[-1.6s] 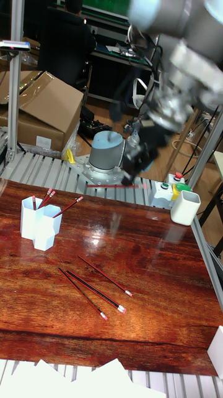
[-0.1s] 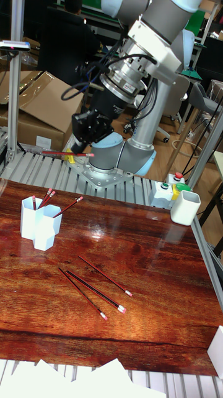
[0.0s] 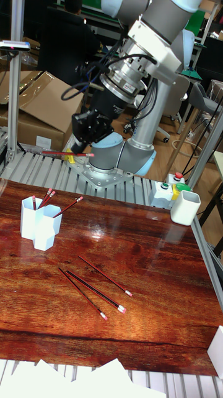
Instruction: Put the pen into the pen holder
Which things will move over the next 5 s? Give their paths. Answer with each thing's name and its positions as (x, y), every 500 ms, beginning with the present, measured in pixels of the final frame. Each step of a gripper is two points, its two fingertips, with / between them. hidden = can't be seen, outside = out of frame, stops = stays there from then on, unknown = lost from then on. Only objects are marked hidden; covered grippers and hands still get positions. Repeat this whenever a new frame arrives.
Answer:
red pencil with pink eraser: (68, 154) (74, 141) (79, 129) (82, 130) (82, 144) (82, 156) (80, 165) (80, 170) (80, 171) (80, 171) (76, 177)
black two-finger gripper: (74, 153)/(77, 152) (78, 140)/(82, 139) (83, 126)/(87, 125) (85, 126)/(89, 125) (85, 137)/(90, 136) (86, 147)/(90, 146) (84, 156)/(89, 155) (83, 161)/(88, 160) (83, 162)/(88, 161) (82, 163)/(87, 162) (78, 169)/(82, 168)

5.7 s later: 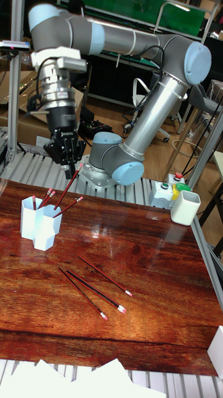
red pencil with pink eraser: (69, 186) (66, 192) (63, 198) (62, 202) (61, 208) (60, 212) stops
black two-finger gripper: (70, 179)/(74, 178) (67, 184)/(72, 183) (64, 190)/(68, 189) (59, 191)/(65, 189) (53, 191)/(61, 190) (49, 192)/(58, 191) (56, 182)/(62, 180) (63, 172)/(66, 170) (64, 170)/(66, 168) (63, 171)/(66, 169) (62, 172)/(65, 170)

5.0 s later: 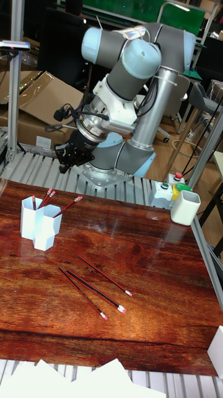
black two-finger gripper: (62, 172)/(65, 170) (69, 181)/(72, 178) (78, 191)/(82, 188) (88, 201)/(91, 198) (97, 214)/(99, 210) (103, 224)/(106, 220) (116, 240)/(119, 236) (117, 244)/(120, 240) (118, 253)/(121, 249) (119, 265)/(122, 261) (118, 269)/(121, 265)

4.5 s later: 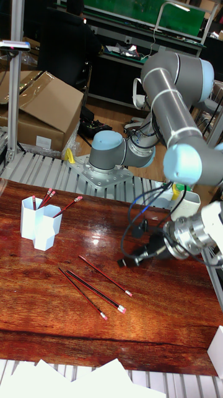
red pencil with pink eraser: (106, 276) (106, 276) (106, 276) (106, 276) (106, 276) (106, 276) (106, 274) (106, 273) (120, 248) (133, 254) (150, 271)
black two-finger gripper: (119, 265)/(122, 261) (118, 269)/(121, 265) (117, 274)/(120, 270) (116, 280)/(120, 276) (115, 285)/(118, 281) (115, 287)/(117, 284) (116, 284)/(119, 281) (118, 282)/(120, 280) (131, 257)/(134, 254) (144, 261)/(146, 259) (161, 278)/(163, 276)

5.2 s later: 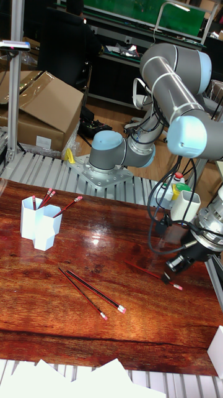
red pencil with pink eraser: (153, 275) (157, 274) (161, 272) (165, 261) (168, 218) (164, 209) (154, 194) (142, 177) (131, 162) (117, 156) (106, 151)
black two-finger gripper: (164, 282)/(166, 279) (168, 280)/(170, 278) (172, 278)/(174, 276) (175, 267)/(177, 265) (180, 222)/(182, 221) (176, 212)/(179, 211) (167, 196)/(170, 195) (156, 177)/(159, 176) (144, 161)/(147, 160) (130, 155)/(133, 154) (118, 149)/(122, 149)

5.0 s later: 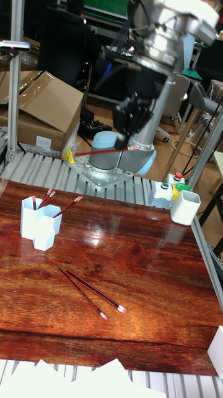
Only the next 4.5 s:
red pencil with pink eraser: (106, 151) (103, 147) (100, 143) (81, 137) (65, 131) (68, 127) (76, 124) (77, 128) (75, 138) (72, 150)
black two-finger gripper: (118, 149)/(122, 149) (114, 142)/(118, 141) (110, 134)/(114, 133) (88, 131)/(93, 131) (74, 126)/(79, 126) (76, 122)/(81, 122) (83, 119)/(87, 118) (82, 119)/(86, 118) (79, 128)/(84, 127) (76, 139)/(81, 138)

